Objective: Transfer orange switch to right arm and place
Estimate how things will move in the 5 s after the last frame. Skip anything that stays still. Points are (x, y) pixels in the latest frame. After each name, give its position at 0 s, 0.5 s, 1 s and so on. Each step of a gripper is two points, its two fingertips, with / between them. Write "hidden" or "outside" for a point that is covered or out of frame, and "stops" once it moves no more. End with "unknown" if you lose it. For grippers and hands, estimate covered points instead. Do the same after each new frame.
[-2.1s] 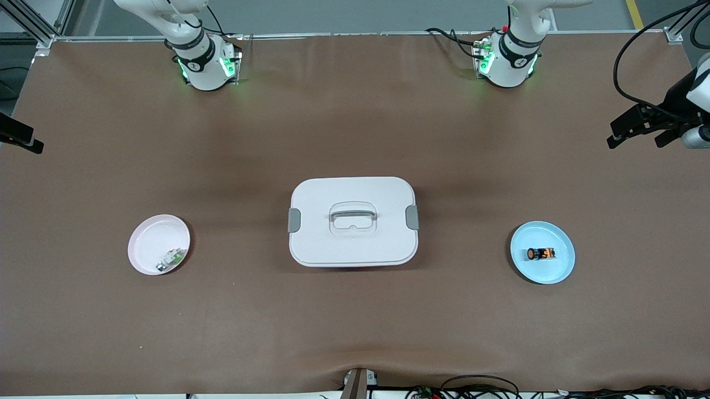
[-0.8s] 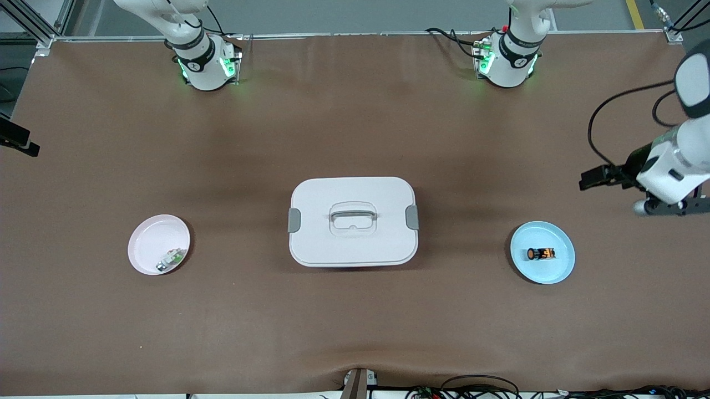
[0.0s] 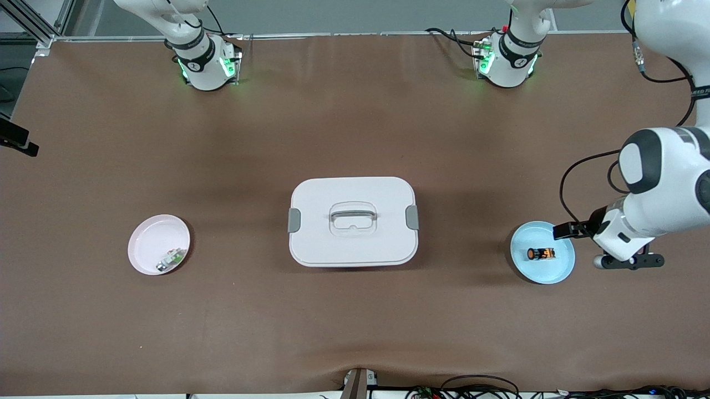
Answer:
robot's left gripper: (557, 236)/(591, 235) (551, 245)/(584, 246) (542, 248)/(573, 249) (537, 251)/(567, 252) (533, 256)/(563, 257) (530, 257)/(558, 258) (527, 256)/(555, 257) (525, 256)/(553, 256) (526, 255)/(547, 255) (527, 256)/(548, 256) (533, 256)/(555, 253)

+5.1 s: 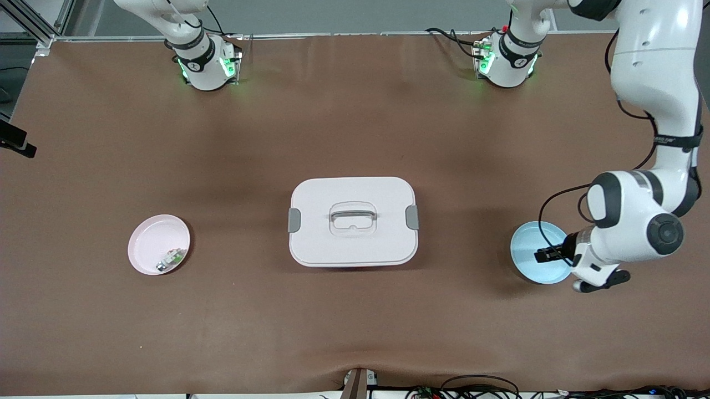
orange and black switch: (548, 255) (558, 246) (557, 236) (517, 221) (448, 202) (367, 181) (320, 166) (293, 153) (288, 151) stops
robot's left gripper: (539, 257)/(560, 250) (558, 255)/(577, 241) (551, 248)/(564, 227) (509, 238)/(517, 215) (441, 223)/(446, 196) (358, 200)/(363, 173) (305, 182)/(310, 157) (290, 170)/(290, 145) (286, 170)/(286, 144) stops
robot's right gripper: outside/(33, 153) outside/(33, 154) outside/(33, 154) outside/(33, 152) (2, 157)/(42, 152) (52, 167)/(78, 155) (123, 189)/(145, 174) (183, 188)/(203, 174) (202, 177)/(219, 166) (226, 166)/(244, 153) (251, 165)/(267, 155)

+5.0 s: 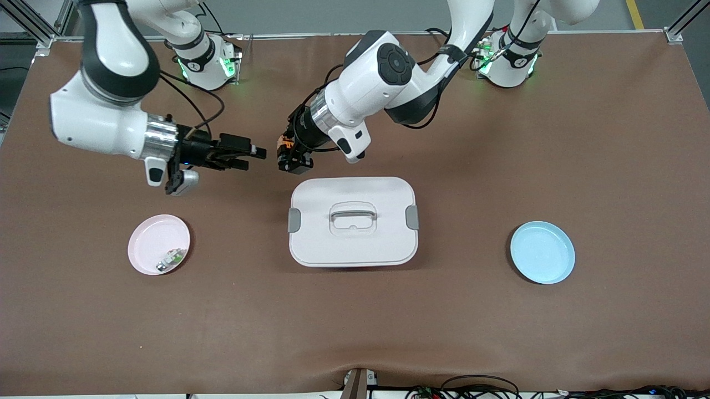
orange and black switch: (284, 149) (284, 149) (284, 149) (284, 149) (284, 149) (284, 149) (284, 149) (284, 150) (282, 154) (274, 165) (256, 170)
robot's left gripper: (282, 167)/(282, 141) (282, 168)/(283, 142) (282, 167)/(282, 142) (282, 167)/(282, 142) (282, 167)/(282, 142) (282, 167)/(282, 142) (282, 168)/(282, 142) (281, 168)/(282, 142) (282, 170)/(283, 141) (284, 174)/(286, 140) (328, 199)/(329, 165)
robot's right gripper: (249, 165)/(266, 154) (264, 160)/(283, 152) (266, 155)/(284, 148) (275, 150)/(294, 141) (277, 149)/(297, 140) (279, 150)/(297, 141) (287, 148)/(297, 143) (287, 148)/(296, 143) (282, 152)/(292, 147) (275, 157)/(286, 152) (259, 161)/(272, 154)

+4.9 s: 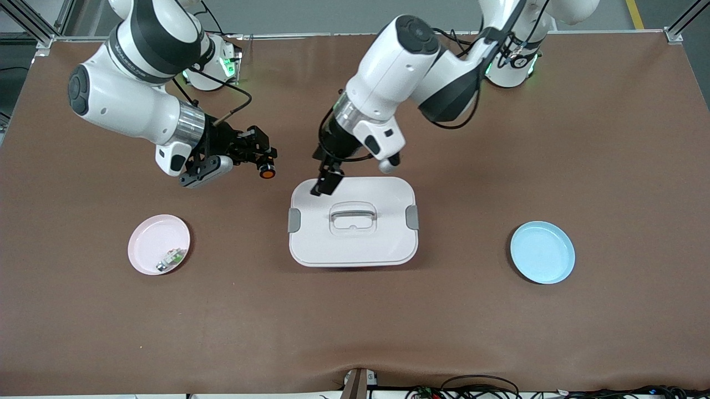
orange and black switch: (265, 168) (217, 174) (169, 180) (133, 184) (118, 198) (125, 212) (132, 226) (139, 238) (150, 241) stops
robot's left gripper: (315, 193)/(317, 160) (412, 218)/(410, 182) (527, 219)/(522, 178) (611, 201)/(612, 161) (640, 173)/(661, 147) (613, 161)/(647, 151) (617, 144)/(664, 145) (614, 147)/(660, 149) (638, 182)/(686, 184) (641, 193)/(690, 195) (637, 193)/(685, 196)
robot's right gripper: (263, 161)/(275, 154) (223, 170)/(236, 160) (158, 183)/(170, 169) (122, 191)/(133, 176) (105, 206)/(114, 190) (114, 224)/(122, 209) (120, 239)/(127, 225) (127, 247)/(134, 234) (138, 248)/(145, 236) (144, 249)/(150, 236) (143, 250)/(152, 235)

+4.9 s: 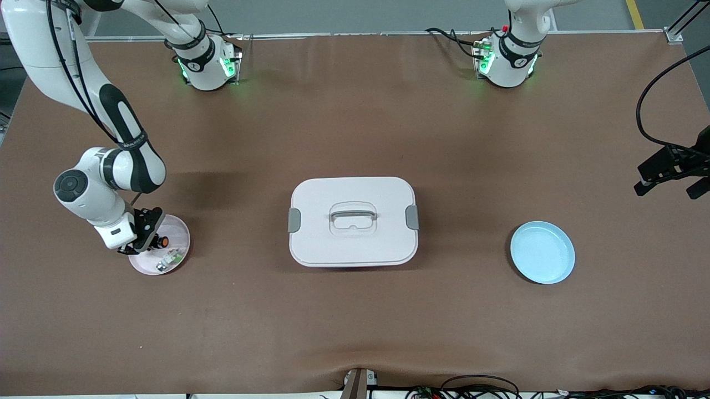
robot's left gripper: (639, 193)/(688, 195) (631, 194)/(680, 198) (634, 195)/(683, 197) (630, 191)/(678, 192) (619, 162)/(666, 164) (615, 150)/(660, 151) (627, 157)/(675, 159) (617, 139)/(663, 140) (611, 155)/(656, 155) (608, 160)/(652, 160) (610, 160)/(655, 161)
robot's right gripper: (144, 249)/(152, 236) (138, 253)/(152, 227) (121, 246)/(138, 218) (85, 235)/(113, 209) (59, 218)/(98, 203) (38, 200)/(81, 192) (6, 185)/(54, 180) outside/(45, 172) outside/(32, 148) outside/(22, 137) (2, 139)/(50, 140)

